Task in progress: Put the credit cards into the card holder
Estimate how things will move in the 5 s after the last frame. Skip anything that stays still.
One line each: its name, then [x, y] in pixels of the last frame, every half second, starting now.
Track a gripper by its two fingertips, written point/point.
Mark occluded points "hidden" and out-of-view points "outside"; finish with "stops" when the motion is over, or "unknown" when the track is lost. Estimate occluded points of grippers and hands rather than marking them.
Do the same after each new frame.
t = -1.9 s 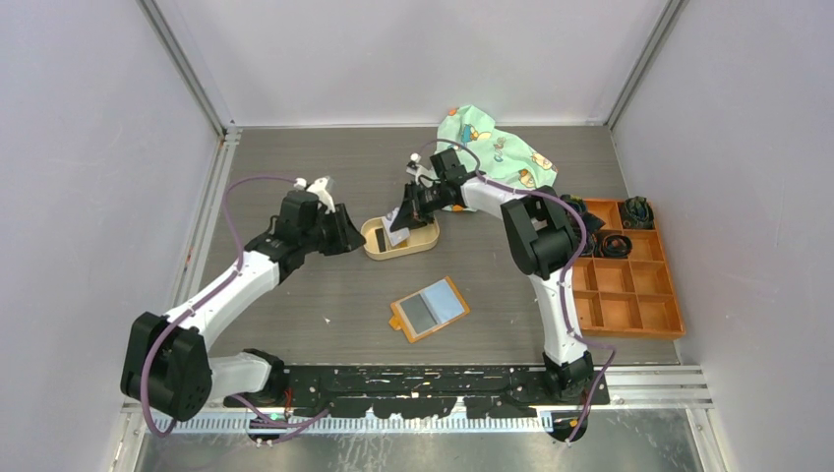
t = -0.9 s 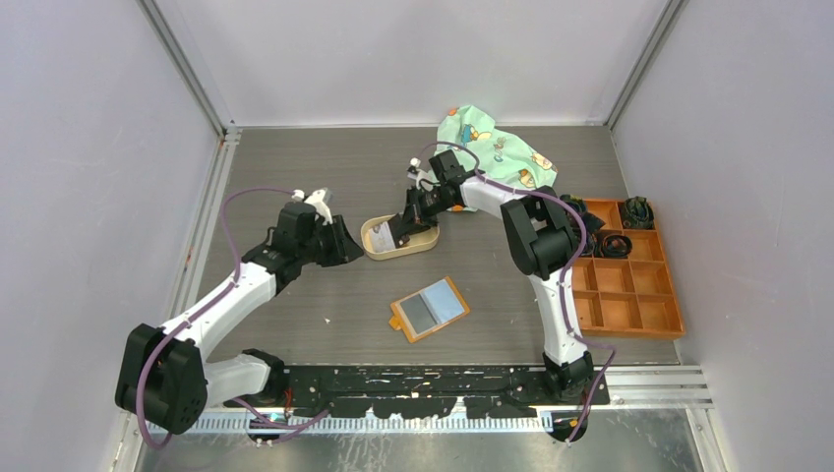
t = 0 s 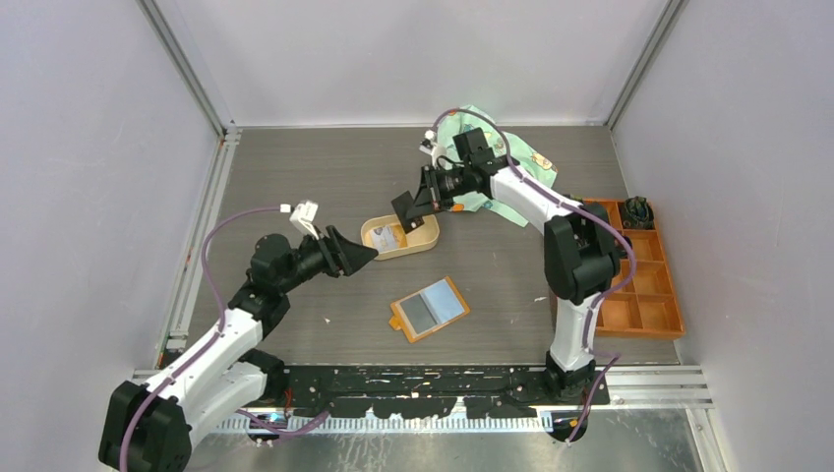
black credit card: [407, 211] [405, 211] [403, 212] [401, 217] [409, 242] [417, 260] [423, 266] [435, 286] [441, 298] stops
robot's left gripper: [363, 249]/[376, 250] [375, 241]/[382, 244] [400, 236]/[404, 237] [406, 233]/[406, 233] [408, 264]/[408, 265] [414, 276]/[415, 276] [410, 271]/[414, 277] [384, 301]/[393, 302] [382, 320]/[392, 317] [393, 311]/[399, 309] [388, 296]/[394, 295]
robot's right gripper: [407, 217]/[407, 217] [407, 217]/[407, 217] [403, 217]/[403, 217] [401, 223]/[401, 222] [435, 273]/[428, 246] [430, 264]/[427, 249] [427, 251]/[427, 251] [442, 283]/[442, 283] stops

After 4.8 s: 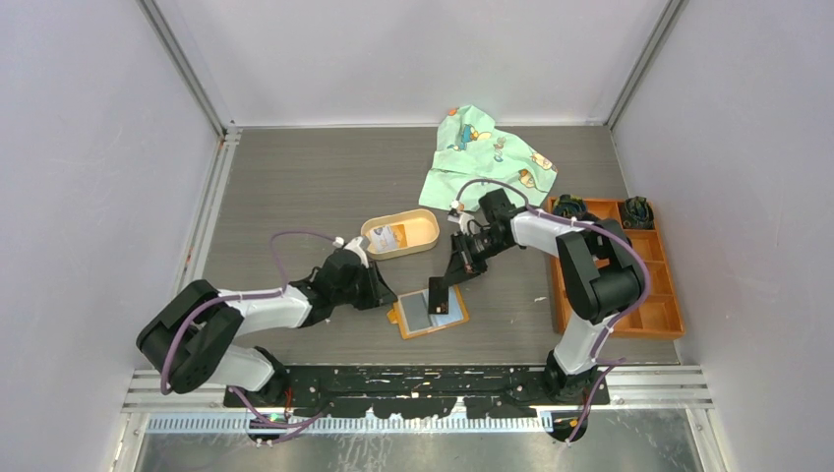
black credit card: [438, 295] [436, 300] [435, 306] [434, 311] [435, 313] [435, 314] [435, 314] [434, 314] [433, 314] hidden hidden
robot's left gripper: [391, 298]/[396, 297] [387, 295]/[394, 294] [388, 323]/[395, 321] [393, 322]/[400, 320] [395, 321]/[402, 319] [395, 320]/[402, 318] [397, 318]/[403, 316] [388, 305]/[397, 304] [442, 313]/[447, 314] [451, 315]/[455, 316] [448, 316]/[454, 317]
robot's right gripper: [444, 284]/[444, 284] [442, 287]/[442, 287] [440, 294]/[440, 294] [439, 301]/[439, 301] stops

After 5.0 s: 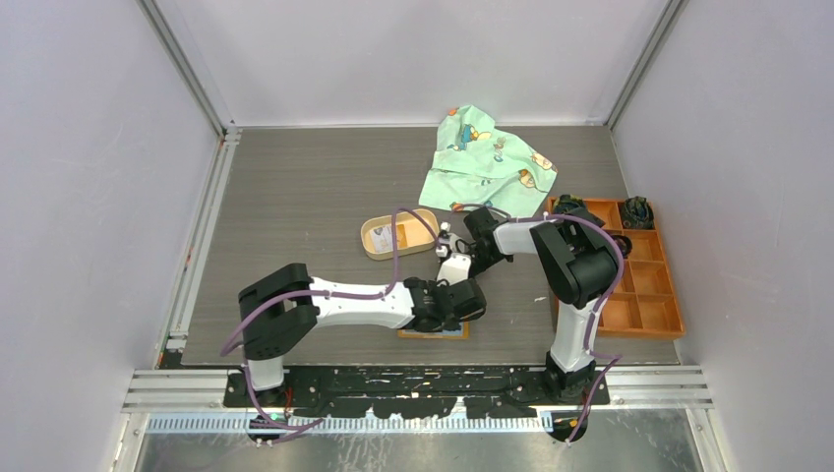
robot's left gripper: [447, 316]/[453, 317] [437, 316]/[446, 318] [428, 311]/[437, 313] [399, 312]/[419, 319] [374, 309]/[388, 308] [388, 313]/[398, 311] [398, 308]/[400, 308] [398, 306]/[398, 306] [392, 303]/[400, 303] [400, 300]/[408, 299] [408, 300]/[412, 299]
robot's right gripper: [434, 304]/[437, 305] [433, 304]/[437, 305] [431, 301]/[440, 303] [437, 289]/[444, 286] [445, 317]/[444, 303] [450, 317]/[447, 302] [454, 324]/[449, 308] [462, 324]/[455, 307] [467, 323]/[459, 306] [470, 330]/[461, 314] [470, 329]/[461, 315]

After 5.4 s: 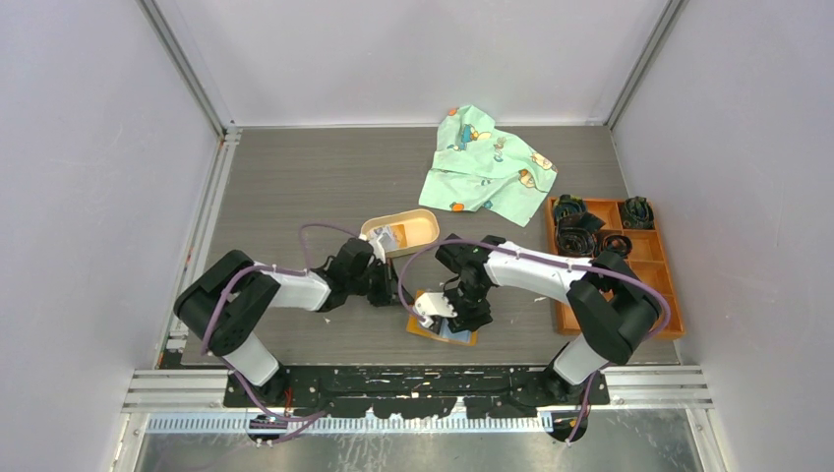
robot's left gripper: [413, 302]/[413, 302] [422, 295]/[422, 295] [438, 271]/[438, 271] [447, 298]/[447, 298] [446, 307]/[446, 307] [444, 308]/[450, 306] [425, 317]/[433, 318] [421, 319]/[431, 321] [425, 314]/[434, 318] [440, 323]/[446, 325] [444, 317]/[450, 319]
robot's right gripper: [472, 330]/[462, 316] [466, 330]/[459, 314] [478, 323]/[469, 301] [481, 316]/[473, 294] [466, 330]/[457, 315] [471, 340]/[461, 327] [481, 342]/[469, 328] [476, 328]/[467, 311] [470, 334]/[463, 321] [467, 330]/[466, 328] [474, 335]/[473, 334]

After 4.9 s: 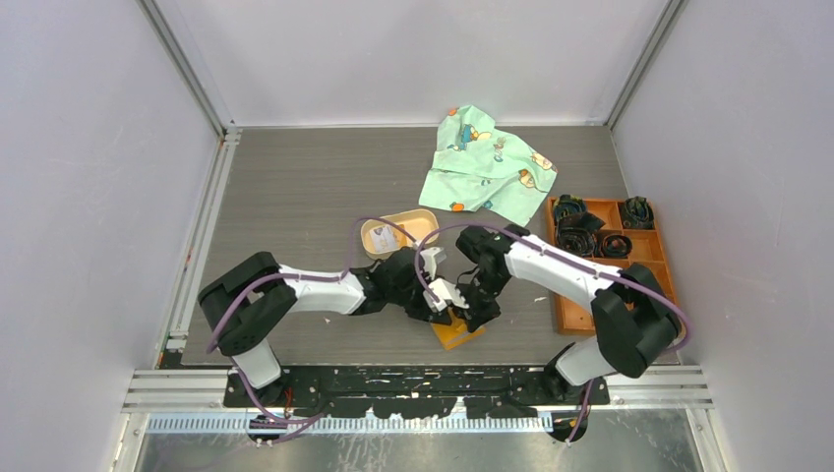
orange card holder: [456, 326] [459, 325] [461, 322] [458, 322] [456, 323] [456, 326] [456, 328] [454, 323] [451, 317] [450, 313] [450, 309]
robot's left gripper: [444, 319]/[450, 320] [448, 314]/[453, 315] [448, 313]/[454, 314] [432, 305]/[441, 308] [414, 304]/[433, 307] [438, 311]/[446, 310] [446, 321]/[447, 321] [433, 314]/[434, 314] [436, 309]/[436, 308] [440, 307]/[441, 306] [445, 303]/[446, 301]
robot's right gripper: [469, 330]/[468, 329] [484, 345]/[478, 337] [478, 312]/[477, 309] [473, 319]/[472, 317] [474, 319]/[473, 317] [474, 320]/[473, 317] [475, 322]/[473, 318] [472, 317]/[464, 289] [473, 331]/[458, 297] stops

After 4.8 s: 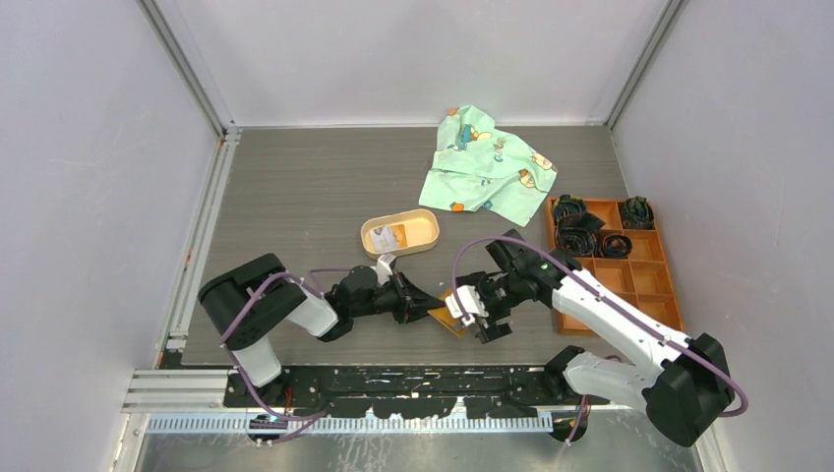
orange card holder: [451, 313] [447, 302] [443, 292] [447, 300] [449, 305] [449, 301] [451, 299] [425, 315] [423, 317] stops
robot's left gripper: [443, 306]/[444, 305] [446, 292]/[446, 291] [444, 297]/[445, 287] [403, 289]/[416, 288] [390, 306]/[405, 319] [399, 305]/[413, 320] [411, 296]/[428, 307] [399, 291]/[413, 294] [385, 297]/[405, 311] [399, 299]/[415, 309] [417, 309]/[418, 309]
robot's right gripper: [475, 335]/[458, 300] [466, 320]/[453, 287] [459, 295]/[458, 289] [458, 302]/[457, 297] [445, 302]/[447, 293] [461, 275]/[464, 254] [470, 291]/[473, 276] [445, 319]/[443, 306] [455, 312]/[450, 296] stops

